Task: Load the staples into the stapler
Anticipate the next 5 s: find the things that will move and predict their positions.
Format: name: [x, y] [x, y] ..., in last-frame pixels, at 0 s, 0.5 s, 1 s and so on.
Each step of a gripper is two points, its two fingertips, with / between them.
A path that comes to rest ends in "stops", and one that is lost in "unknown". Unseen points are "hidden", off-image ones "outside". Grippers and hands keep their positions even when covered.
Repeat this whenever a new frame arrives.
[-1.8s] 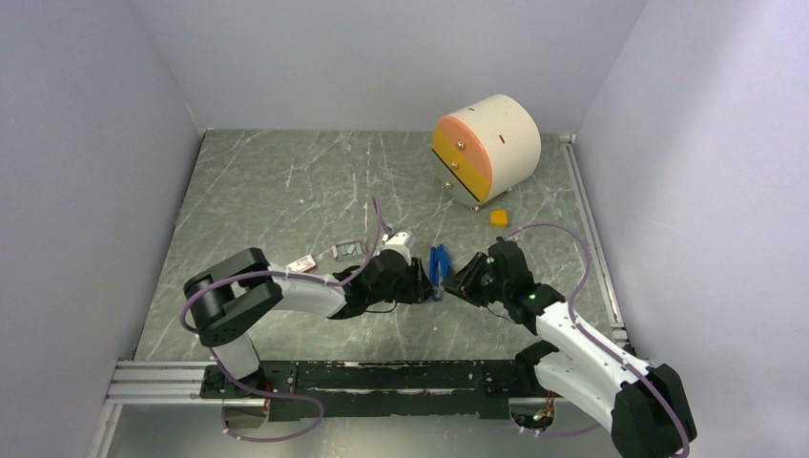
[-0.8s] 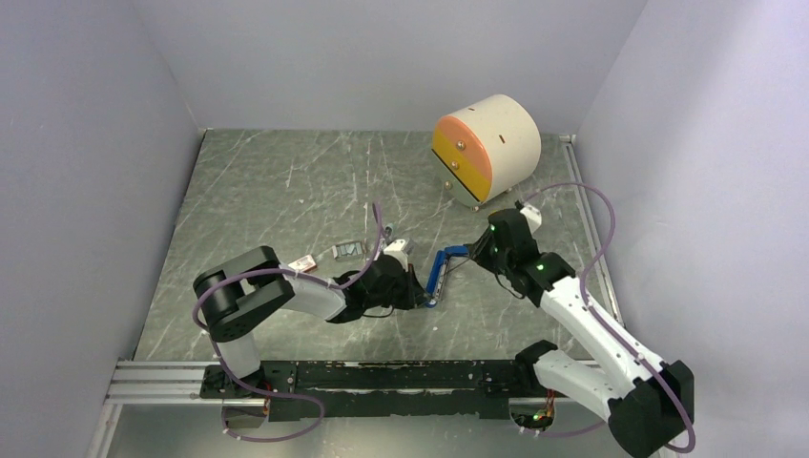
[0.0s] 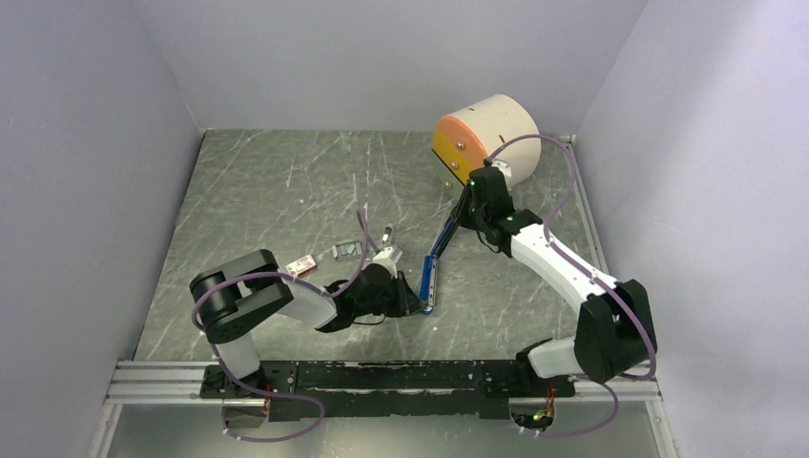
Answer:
blue stapler: [437, 258] [431, 257] [429, 258] [427, 260] [426, 261] [425, 250] [423, 241] stops
robot's left gripper: [422, 307]/[424, 307] [419, 310]/[422, 310] [416, 308]/[420, 307] [412, 308]/[419, 307] [407, 307]/[415, 306] [381, 288]/[391, 288] [348, 260]/[361, 259] [344, 265]/[358, 265] [321, 247]/[337, 245] [265, 235]/[302, 224] [251, 244]/[285, 233]
robot's right gripper: [455, 212]/[463, 214] [437, 209]/[450, 213] [425, 227]/[448, 232] [422, 254]/[445, 258] [421, 267]/[436, 269] [427, 262]/[432, 263] [421, 244]/[427, 245] [411, 237]/[426, 239] [395, 220]/[411, 221] [357, 232]/[371, 231] [342, 244]/[356, 243]

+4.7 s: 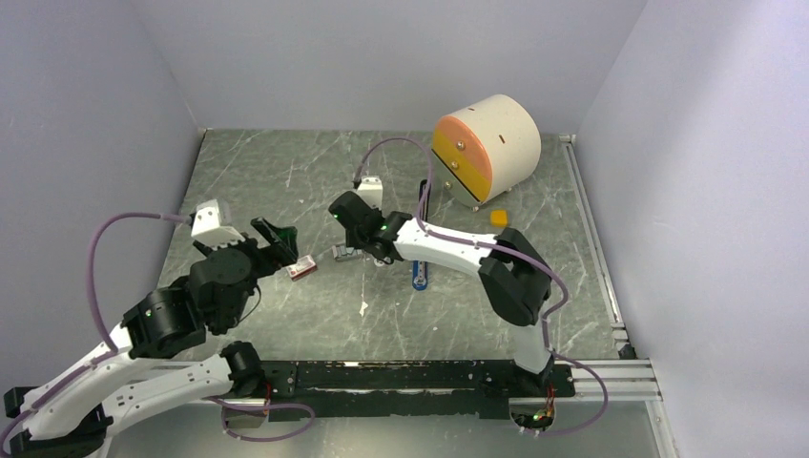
robot's right gripper: [353, 235]/[364, 235] [344, 246]/[356, 245] [347, 247]/[357, 246] [349, 246]/[354, 246] [349, 239]/[354, 239] [360, 273]/[365, 272] [372, 300]/[379, 298] [367, 299]/[375, 296] [368, 300]/[376, 297] [368, 299]/[373, 297] [381, 265]/[386, 265]

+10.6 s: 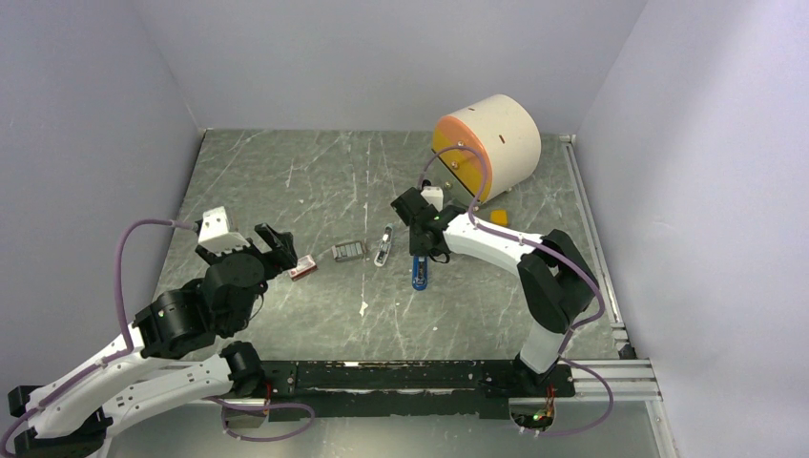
robot's right gripper: [420, 250]/[425, 250] [419, 251]/[425, 251] [419, 251]/[425, 251] [419, 251]/[424, 251] [420, 252]/[425, 252] [418, 252]/[427, 252] [399, 234]/[411, 234] [342, 242]/[351, 241] [338, 250]/[345, 249] stops

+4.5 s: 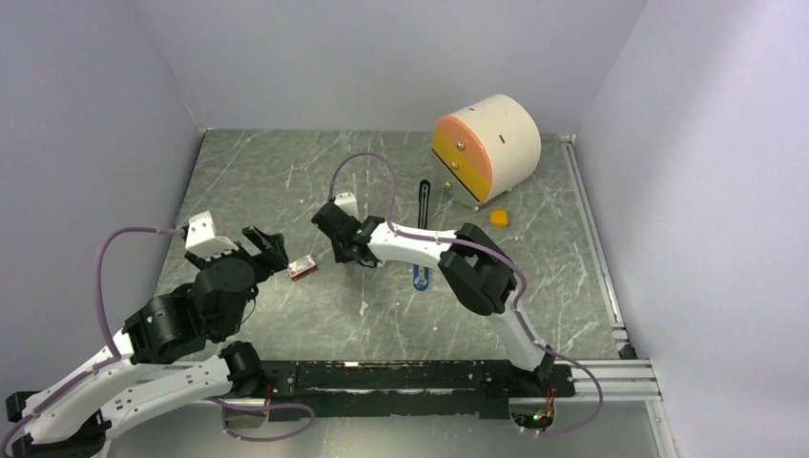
robot's right gripper: [342, 254]/[349, 252] [340, 252]/[347, 250] [342, 251]/[346, 250] [343, 248]/[347, 247] [345, 240]/[352, 238] [352, 230]/[359, 229] [357, 238]/[361, 237] [356, 260]/[361, 258] [332, 253]/[344, 247] [335, 257]/[344, 252] [335, 258]/[342, 254]

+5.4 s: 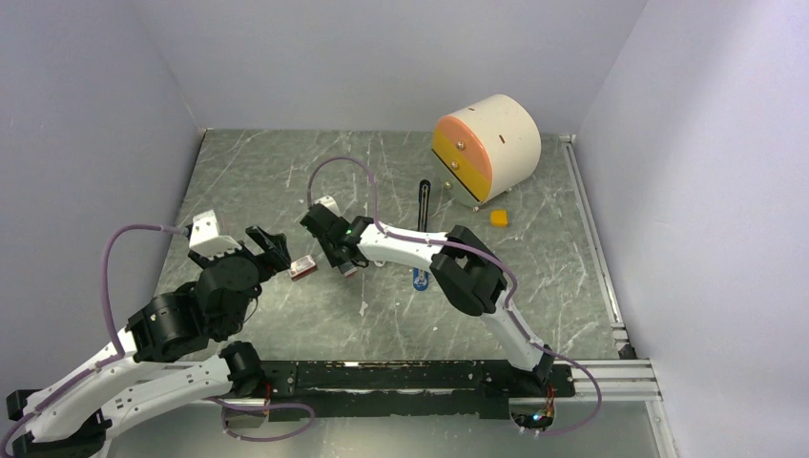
robot's left gripper: [246, 247]/[282, 234] [246, 247]/[282, 234] [246, 247]/[282, 234] [246, 247]/[281, 234] [250, 246]/[286, 234] [260, 243]/[296, 235] stops
robot's right gripper: [336, 257]/[342, 254] [335, 256]/[341, 253] [337, 254]/[341, 252] [348, 259]/[352, 257] [379, 297]/[383, 294] [377, 303]/[386, 294] [380, 297]/[394, 291] [380, 295]/[393, 291] [381, 298]/[394, 294] [383, 304]/[398, 298] [388, 308]/[397, 304]

